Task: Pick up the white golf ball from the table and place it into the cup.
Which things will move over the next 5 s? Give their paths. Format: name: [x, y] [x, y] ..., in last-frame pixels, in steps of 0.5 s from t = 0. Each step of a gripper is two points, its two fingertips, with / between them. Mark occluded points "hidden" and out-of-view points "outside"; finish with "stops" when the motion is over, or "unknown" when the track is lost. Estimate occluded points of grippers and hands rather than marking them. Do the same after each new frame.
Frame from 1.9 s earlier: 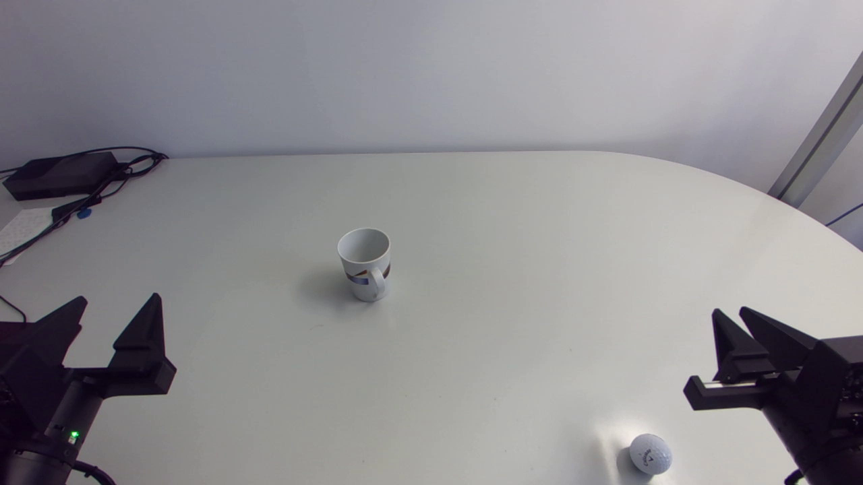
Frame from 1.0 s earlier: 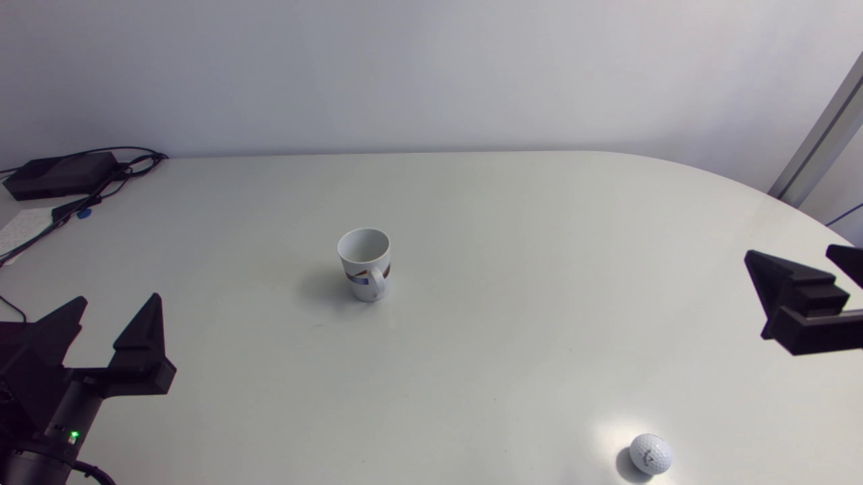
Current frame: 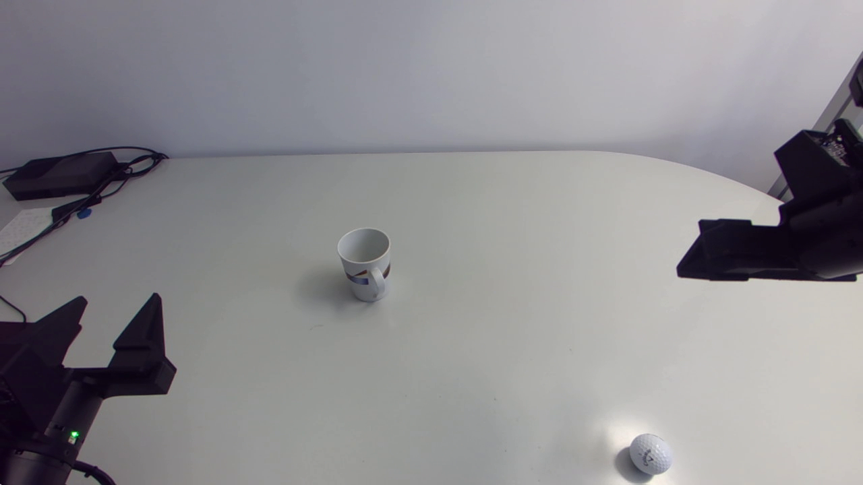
robot's right gripper: [671, 278]/[742, 278] [645, 345]/[713, 339] [635, 398]/[702, 389] [627, 417]/[692, 408] [622, 436]/[685, 426] [620, 450]/[682, 438] [625, 460]/[687, 447] [629, 472]/[690, 459] [629, 475]/[689, 462] [632, 476]/[681, 464] [634, 477]/[673, 467]

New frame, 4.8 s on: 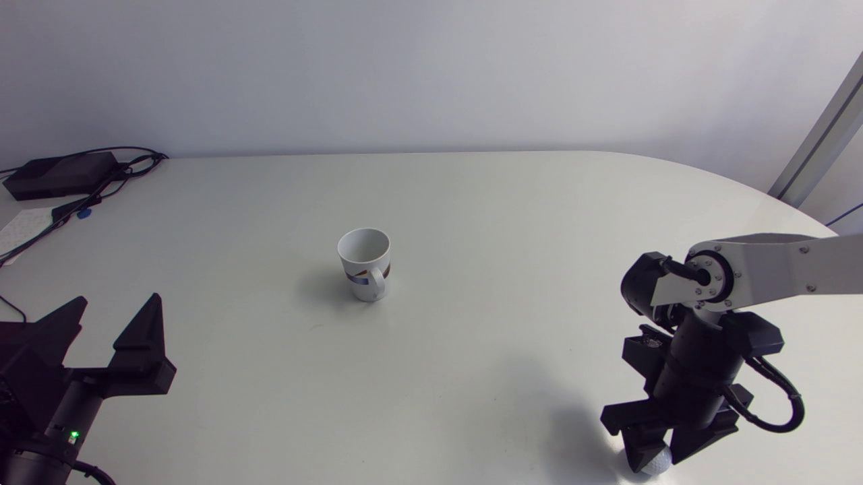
white golf ball: [651, 455] [647, 448] [643, 441] [638, 433] [633, 422] [628, 415] [628, 414] [632, 418] [633, 418] [637, 416] [631, 371]
robot's right gripper: [634, 476]/[675, 466] [634, 477]/[670, 468] [631, 473]/[666, 465] [622, 468]/[662, 458] [623, 459]/[663, 448] [621, 450]/[664, 438] [613, 440]/[657, 427] [606, 429]/[651, 417] [611, 427]/[656, 416] [619, 426]/[650, 419] [625, 393]/[657, 386]

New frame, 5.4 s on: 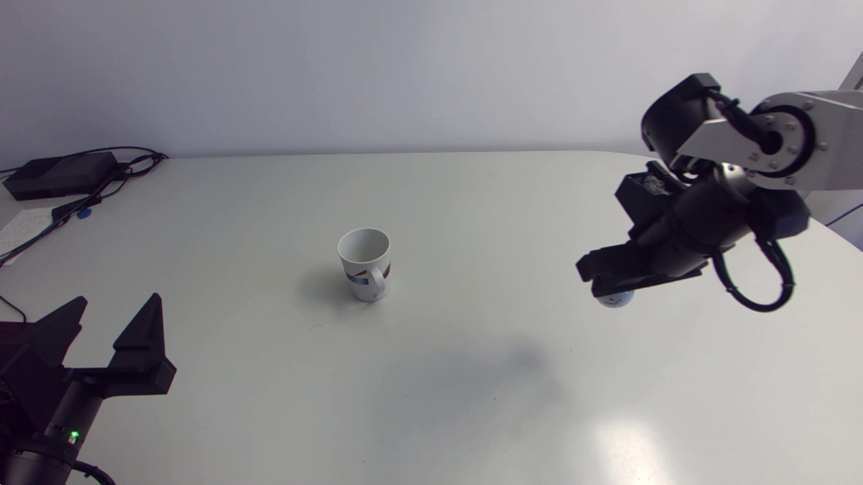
white golf ball: [614, 287] [510, 256] [427, 229] [402, 212] [386, 224] [370, 236] [367, 241] [368, 244] hidden hidden hidden
robot's right gripper: [593, 298]/[623, 292] [489, 261]/[514, 251] [415, 237]/[439, 225] [387, 219]/[410, 207] [352, 233]/[375, 220] [353, 242]/[375, 229] [352, 246]/[375, 232] [349, 255]/[379, 237] [362, 223]/[402, 202] [519, 151]/[571, 139] [684, 172]/[764, 167]

